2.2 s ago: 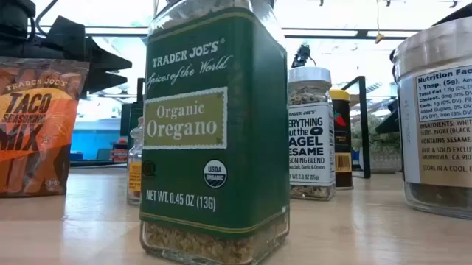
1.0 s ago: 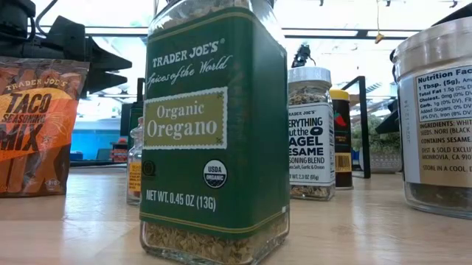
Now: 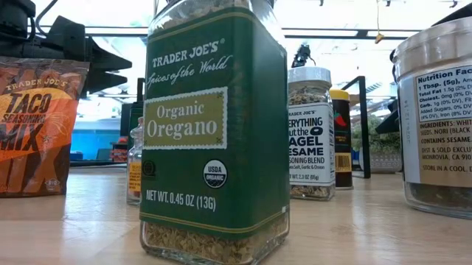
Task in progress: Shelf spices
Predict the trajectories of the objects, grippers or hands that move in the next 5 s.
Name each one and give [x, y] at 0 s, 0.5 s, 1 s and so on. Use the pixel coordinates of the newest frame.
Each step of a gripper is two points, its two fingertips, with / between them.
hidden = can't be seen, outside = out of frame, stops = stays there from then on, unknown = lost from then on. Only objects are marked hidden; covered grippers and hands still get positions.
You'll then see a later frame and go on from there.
robot's right gripper: [395, 125]/[377, 132] [395, 125]/[377, 132] [395, 125]/[377, 132] [395, 125]/[377, 132] [395, 125]/[376, 132] [384, 102]/[369, 118] [380, 95]/[367, 114] [379, 91]/[366, 111] [398, 53]/[377, 77] [368, 16]/[351, 36] [289, 2]/[284, 18]

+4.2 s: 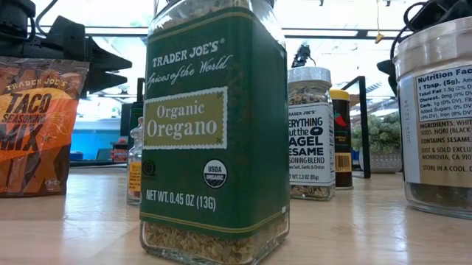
brown chili shaker with yellow lid: [330, 139] [330, 139] [330, 139] [330, 139] [333, 139] [337, 140] stops
small white-labelled spice bottle: hidden hidden hidden hidden hidden hidden hidden hidden [286, 57] [292, 49] [309, 53]
robot's right gripper: [397, 45]/[377, 67] outside/[325, 15] [271, 18]/[268, 32] [268, 70]/[256, 78] [287, 107]/[263, 110] [289, 138]/[268, 137] [285, 133]/[271, 133] [266, 61]/[256, 70] [283, 40]/[277, 48] [287, 48]/[288, 54] [308, 51]/[310, 57]

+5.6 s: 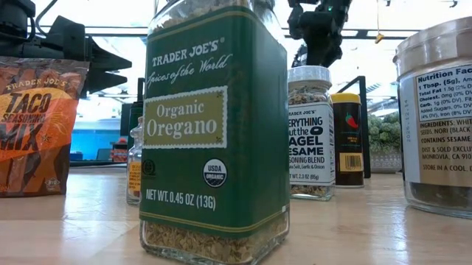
small white-labelled spice bottle: [312, 74] [309, 76] [307, 76] [307, 76] [307, 76] [307, 76] [305, 75] [296, 73] [282, 73] stops
robot's right gripper: [308, 78]/[313, 84] [297, 68]/[303, 74] [295, 59]/[300, 66] [312, 37]/[315, 42] [350, 31]/[350, 31] [334, 67]/[334, 67] [316, 81]/[316, 81] [307, 71]/[307, 71] [288, 68]/[288, 68] [301, 67]/[301, 67] [305, 37]/[306, 40]

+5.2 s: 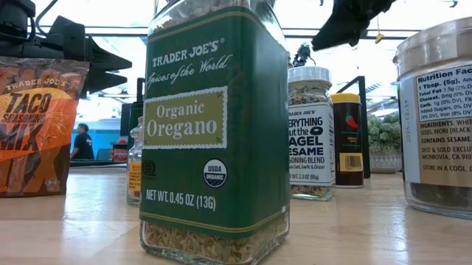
robot's right gripper: [312, 45]/[313, 51] [303, 36]/[302, 48] [286, 51]/[278, 58] [285, 70]/[276, 75] [287, 71]/[281, 74] [288, 75]/[284, 79] [293, 82]/[293, 86] [292, 81]/[292, 86] [292, 74]/[291, 80] [310, 43]/[309, 52] [350, 10]/[345, 29]

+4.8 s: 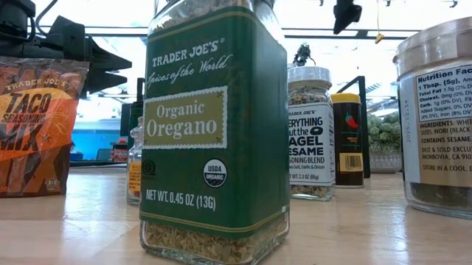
bagel sesame seasoning jar: [308, 133] [308, 133] [308, 133] [308, 133] [308, 133] [310, 134] [302, 98] [292, 54] [281, 9] [291, 31] [301, 53]
robot's right gripper: [337, 16]/[336, 34] outside/[325, 12] outside/[281, 6] [295, 21]/[287, 60] [291, 67]/[297, 91] [304, 89]/[309, 105] [313, 115]/[313, 124] [319, 25]/[309, 46] outside/[284, 10] [289, 31]/[287, 40] [308, 53]/[305, 61]

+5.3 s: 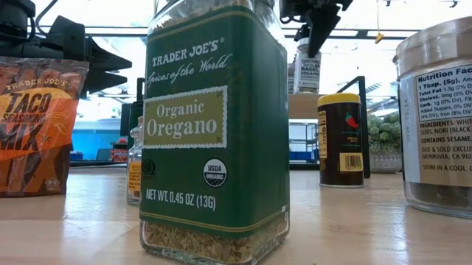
bagel sesame seasoning jar: [308, 66] [304, 66] [300, 66] [298, 67] [297, 68] [296, 68] [297, 71] stops
robot's right gripper: [310, 58]/[304, 65] [305, 57]/[298, 64] [300, 57]/[294, 64] [297, 57]/[291, 64] [294, 55]/[289, 62] [293, 54]/[288, 62] [296, 58]/[290, 64] [297, 60]/[291, 66] [297, 59]/[290, 67] [292, 46]/[286, 55] [314, 20]/[307, 41]

